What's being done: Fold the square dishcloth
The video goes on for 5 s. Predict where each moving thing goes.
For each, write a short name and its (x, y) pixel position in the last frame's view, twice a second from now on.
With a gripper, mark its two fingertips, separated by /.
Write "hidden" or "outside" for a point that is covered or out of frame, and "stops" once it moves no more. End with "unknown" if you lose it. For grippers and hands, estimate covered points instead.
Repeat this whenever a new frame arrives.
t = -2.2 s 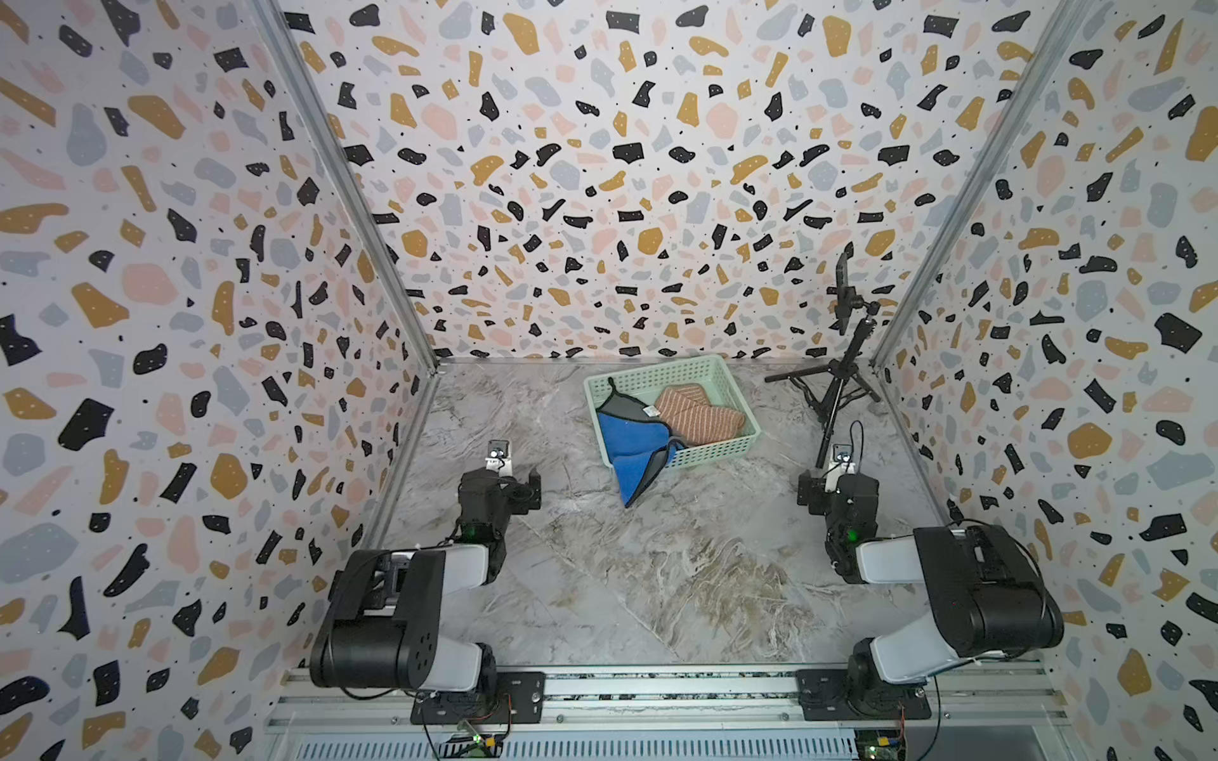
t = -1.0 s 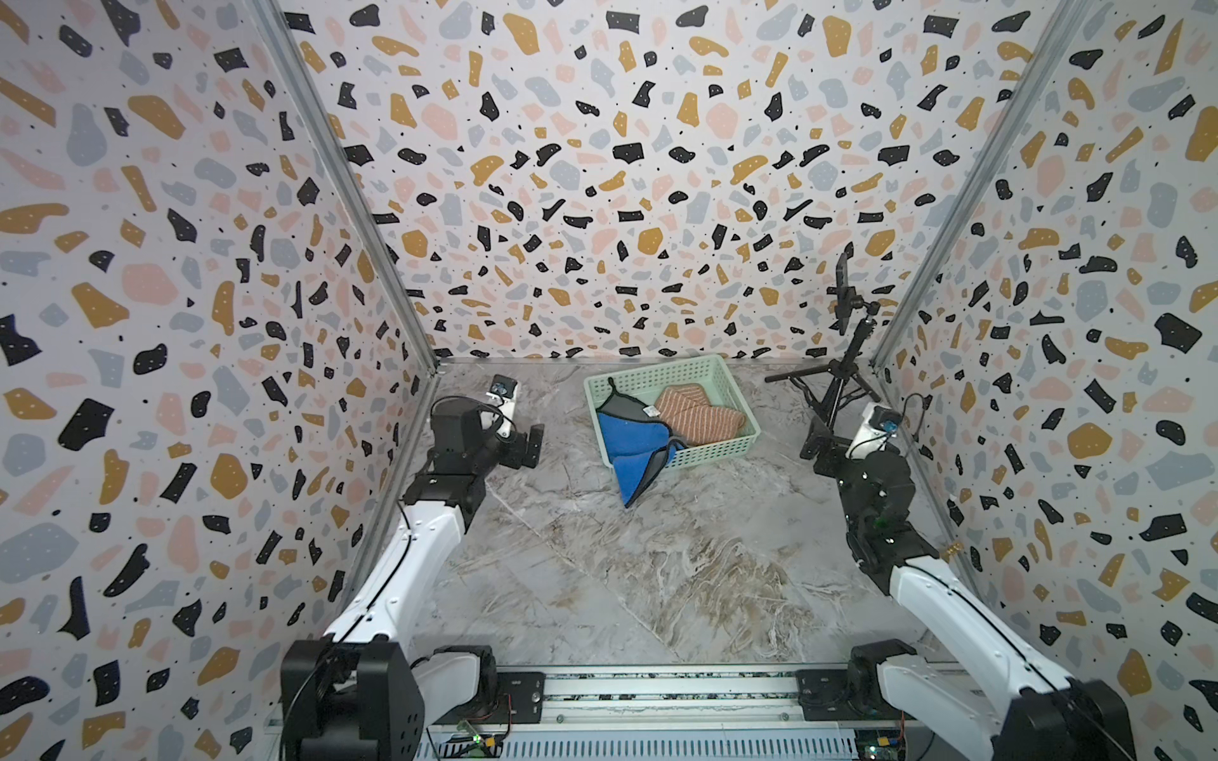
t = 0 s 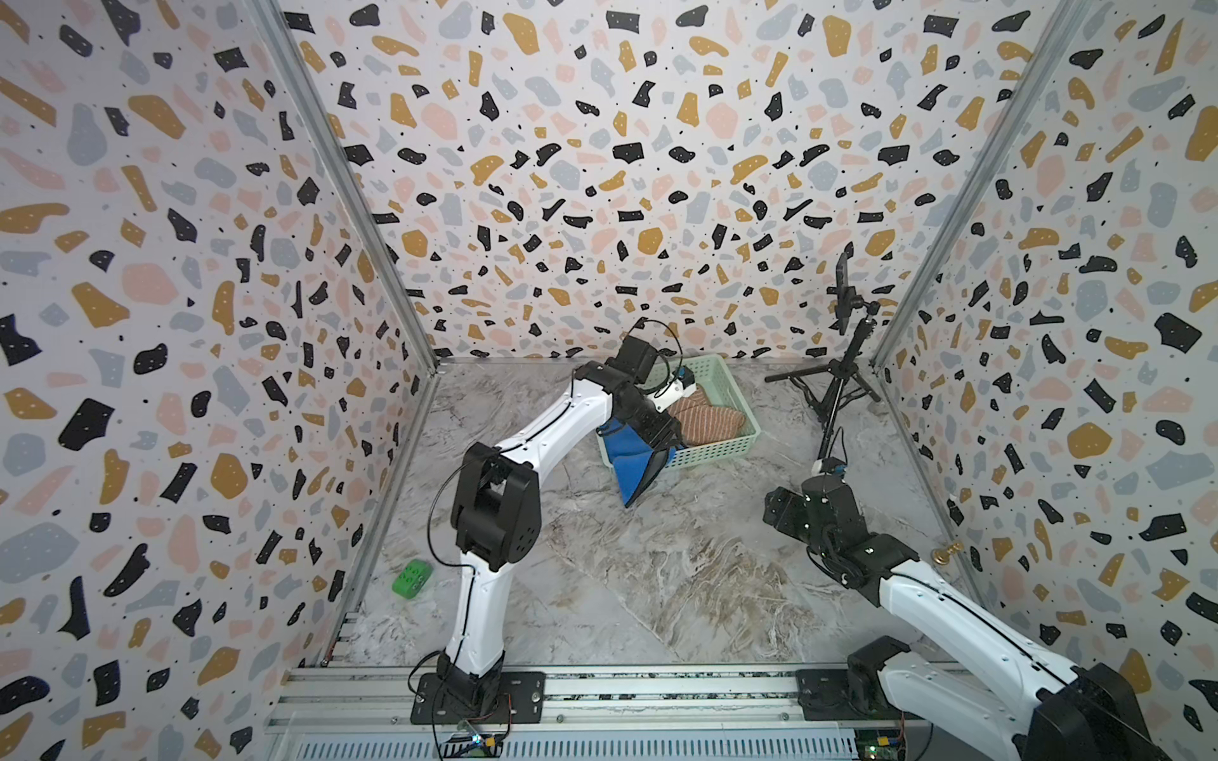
blue and grey dishcloth: (636, 443) (637, 446) (626, 471) (607, 510) (585, 576) (581, 571) (572, 572) (567, 580) (584, 538) (606, 493) (602, 561)
robot's left gripper: (665, 425)/(682, 442) (674, 441)/(679, 446) (675, 416)/(675, 416) (624, 479)/(624, 480) (601, 524)/(601, 525) (589, 508)/(589, 508) (577, 519)/(577, 520) (569, 537)/(569, 538) (563, 508)/(563, 508) (576, 409)/(577, 409) (569, 563)/(569, 564)
robot's right gripper: (767, 497)/(801, 512) (759, 496)/(790, 508) (751, 496)/(780, 504) (688, 512)/(722, 500) (650, 547)/(671, 520) (644, 573)/(663, 533) (633, 582)/(653, 546) (618, 563)/(631, 526) (633, 545)/(633, 544) (680, 415)/(680, 414) (691, 577)/(691, 576)

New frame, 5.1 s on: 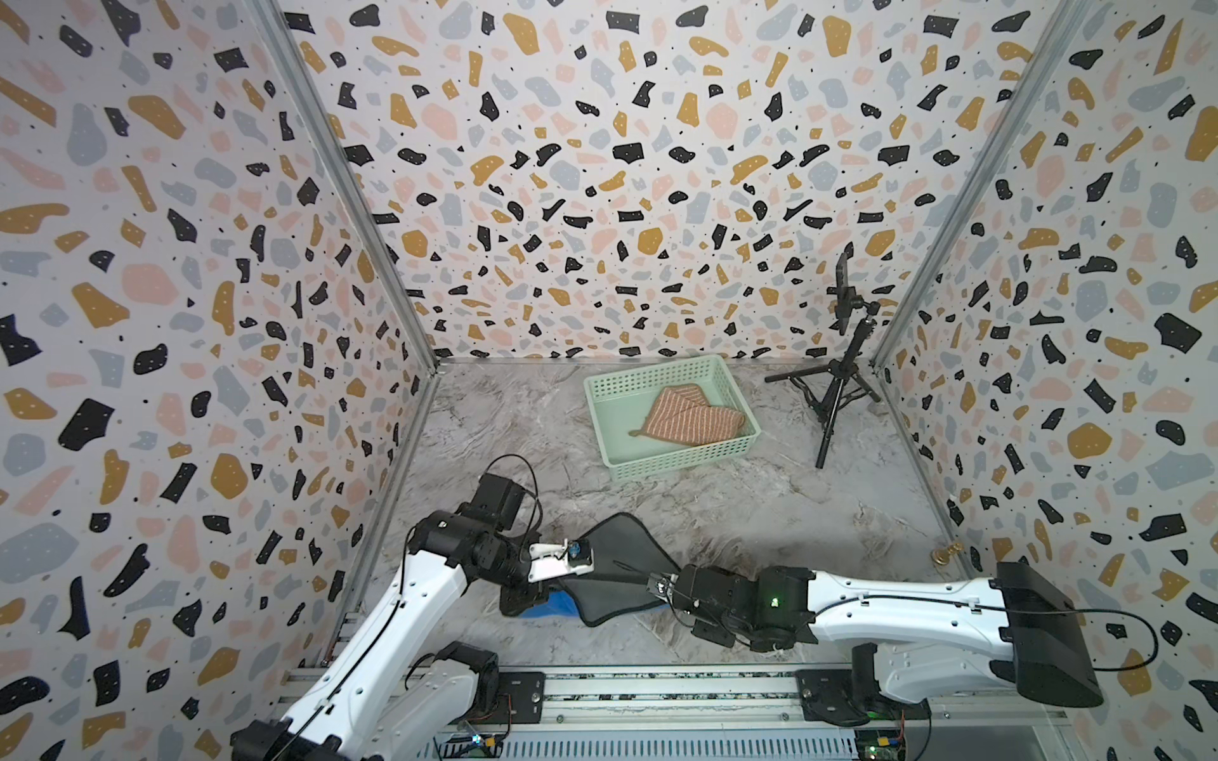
blue and grey dishcloth: (601, 575) (609, 599) (612, 579) (630, 555) (659, 545) (672, 544) (672, 544) (675, 536) (678, 529) stops
robot's left gripper: (560, 585)/(560, 586) (542, 593)/(540, 613) (531, 579)/(531, 589) (548, 574)/(547, 585) (589, 513)/(589, 521) (617, 490)/(618, 491) (603, 452)/(605, 456) (596, 521)/(597, 526) (599, 493)/(601, 502) (620, 559)/(612, 578) (639, 554)/(629, 570)
robot's right gripper: (696, 598)/(697, 597) (665, 602)/(675, 583) (622, 546)/(623, 546) (654, 510)/(655, 510) (711, 513)/(711, 513) (716, 517)/(716, 517) (712, 521)/(713, 521) (699, 517)/(700, 517) (708, 501)/(721, 501) (752, 550)/(786, 548) (743, 590)/(775, 586)

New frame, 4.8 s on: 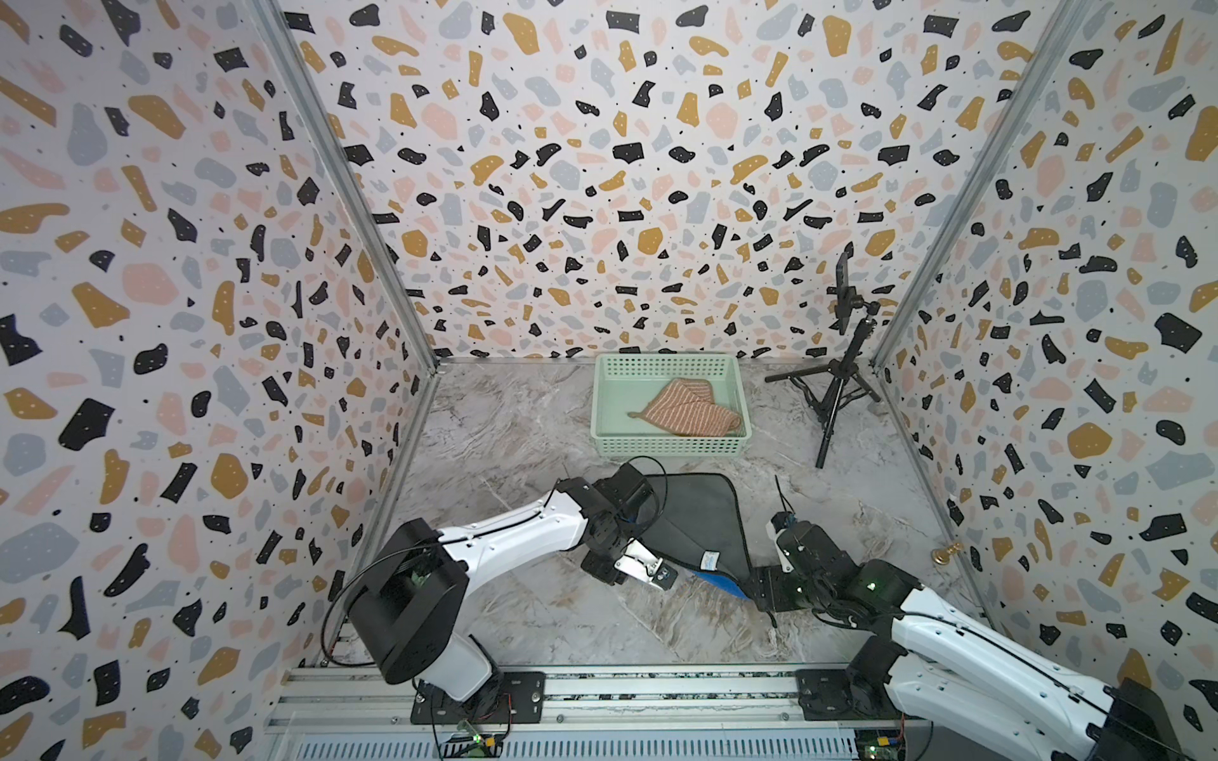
blue and grey dishcloth: (685, 527) (685, 527) (685, 527) (685, 527) (685, 527) (685, 527) (665, 536) (645, 535) (636, 523) (635, 516) (634, 510)
robot's left gripper: (634, 562)/(624, 579) (649, 543)/(639, 560) (640, 549)/(639, 550) (639, 538)/(635, 546) (640, 541)/(635, 550) (636, 531)/(636, 532) (590, 573)/(590, 573) (567, 571)/(567, 572) (575, 510)/(575, 511) (586, 477)/(587, 478) (577, 446)/(587, 480)
robot's right gripper: (747, 585)/(782, 582) (738, 590)/(770, 586) (739, 591)/(763, 588) (737, 607)/(762, 603) (739, 606)/(760, 602) (748, 600)/(749, 600) (736, 603)/(736, 603) (714, 589)/(715, 589) (705, 538)/(706, 538) (710, 520)/(722, 516) (708, 499)/(723, 493)

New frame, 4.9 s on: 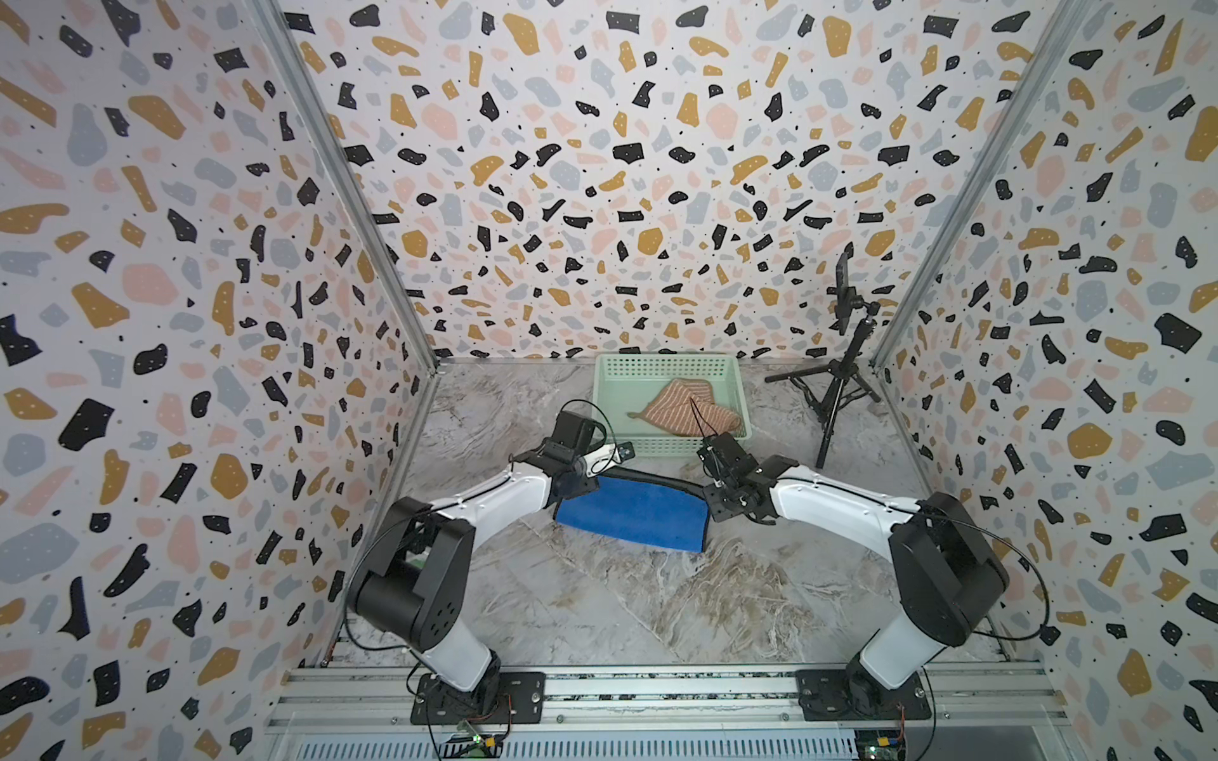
blue and grey dishcloth: (634, 510) (635, 511) (638, 535) (641, 553) (649, 559) (658, 559) stops
robot's left gripper: (577, 445)/(586, 477) (563, 481)/(572, 514) (562, 484)/(570, 516) (564, 487)/(573, 520) (615, 460)/(620, 492) (609, 441)/(620, 478) (617, 583)/(608, 627) (645, 600)/(635, 633) (649, 600)/(643, 620) (635, 604)/(634, 607) (616, 614)/(616, 617)
robot's right gripper: (713, 502)/(733, 494) (690, 524)/(692, 524) (695, 587)/(697, 587) (686, 573)/(686, 573) (670, 616)/(670, 616) (679, 558)/(679, 558) (655, 520)/(655, 520) (660, 520)/(661, 520) (661, 519)/(662, 519) (666, 526)/(666, 525) (646, 583)/(647, 582)

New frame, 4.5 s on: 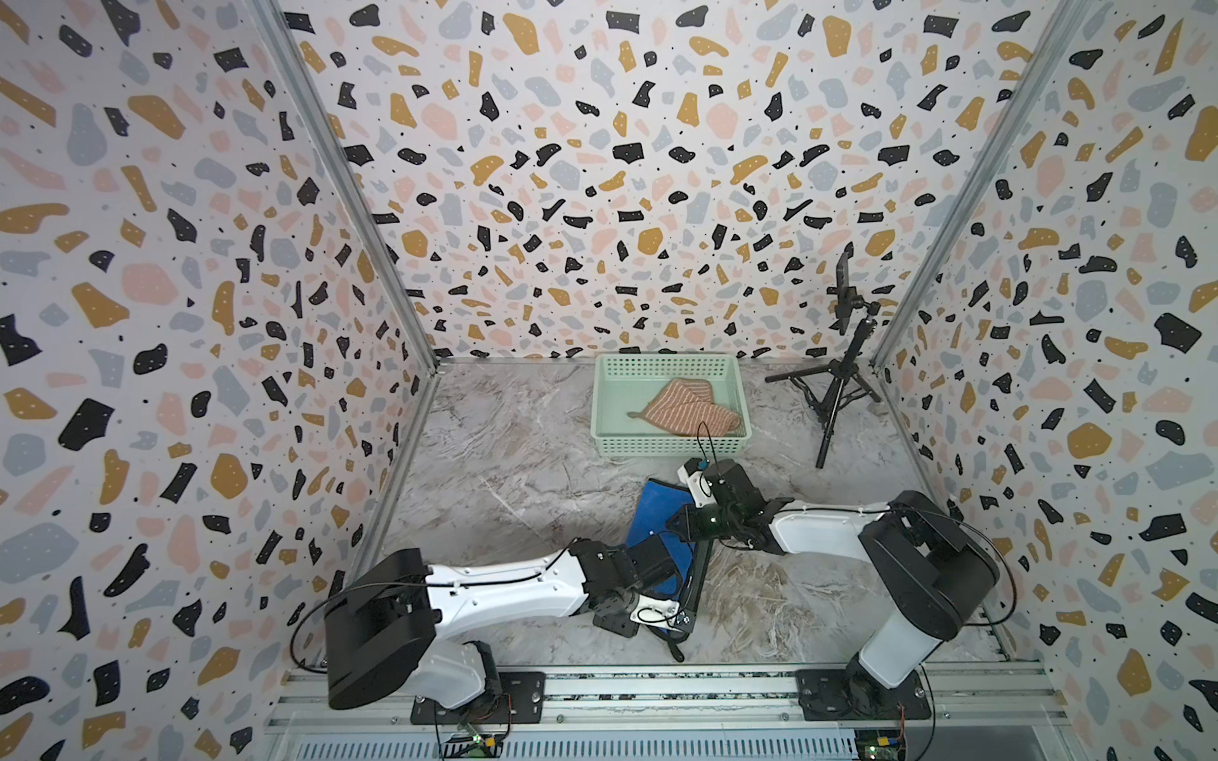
robot's left gripper: (635, 604)/(634, 607) (616, 614)/(616, 616) (622, 603)/(621, 605) (629, 590)/(629, 592) (650, 552)/(649, 554) (661, 534)/(660, 536) (666, 489)/(661, 522) (654, 497)/(653, 515) (649, 488)/(650, 504) (645, 469)/(649, 490) (625, 518)/(628, 542)
robot's right gripper: (666, 526)/(666, 526) (646, 583)/(647, 583) (658, 601)/(658, 601) (676, 536)/(677, 536) (687, 542)/(688, 542) (719, 529)/(719, 529) (734, 520)/(735, 520) (712, 537)/(712, 537) (697, 547)/(698, 547) (699, 533)/(700, 533) (680, 578)/(681, 578)

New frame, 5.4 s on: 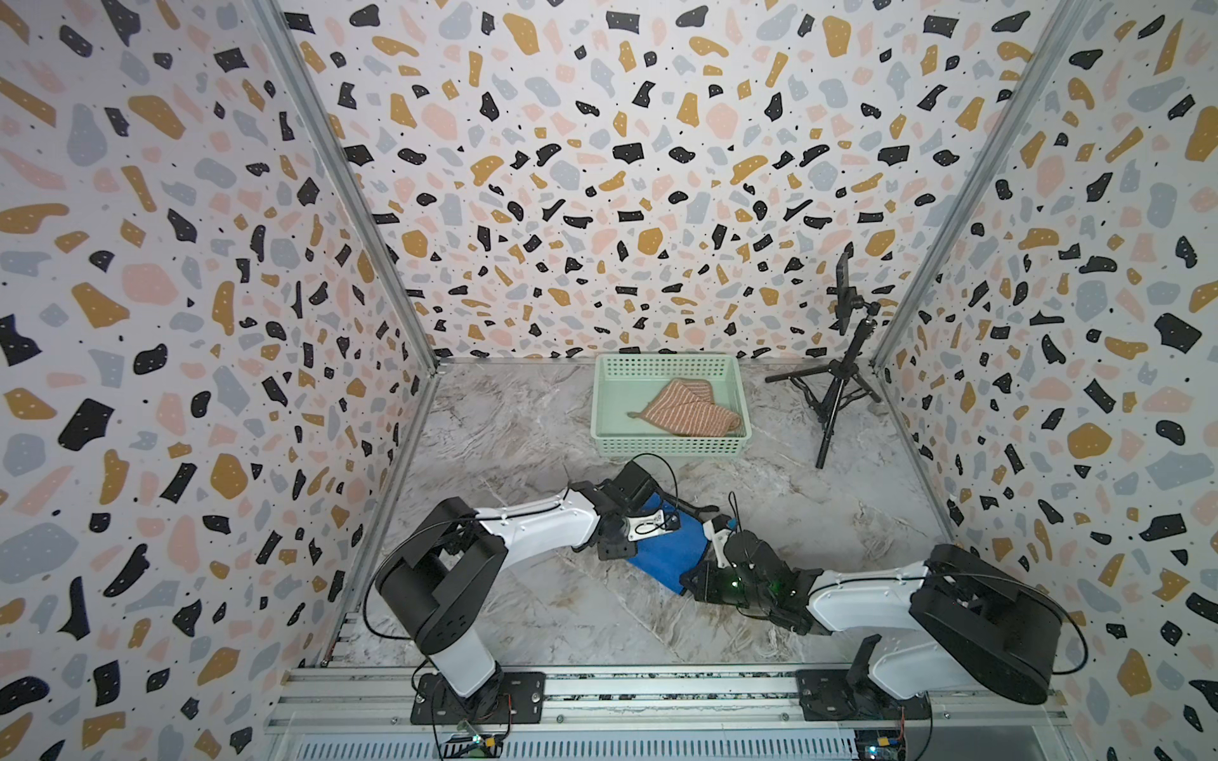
blue and grey dishcloth: (660, 544) (658, 544) (654, 544) (630, 539) (565, 521) (550, 513) (550, 516) (540, 514) (533, 512) stops
brown striped cloth: (687, 407) (687, 407) (687, 407) (687, 407) (687, 407) (687, 407) (687, 407) (687, 407) (680, 417) (669, 435) (669, 456)
robot's left gripper: (619, 522)/(622, 545) (631, 503)/(635, 531) (664, 519)/(669, 557) (633, 518)/(638, 553) (548, 499)/(560, 529) (516, 481)/(532, 511) (541, 493)/(553, 526) (540, 504)/(552, 533) (514, 492)/(528, 521) (571, 457)/(589, 494) (626, 467)/(643, 502)
robot's right gripper: (683, 578)/(683, 578) (721, 520)/(726, 521) (755, 515)/(773, 520) (757, 518)/(776, 523) (746, 512)/(788, 521) (721, 423)/(749, 429) (711, 427)/(734, 431) (715, 419)/(724, 421) (707, 395)/(707, 395) (675, 378)/(675, 378) (656, 418)/(656, 418)

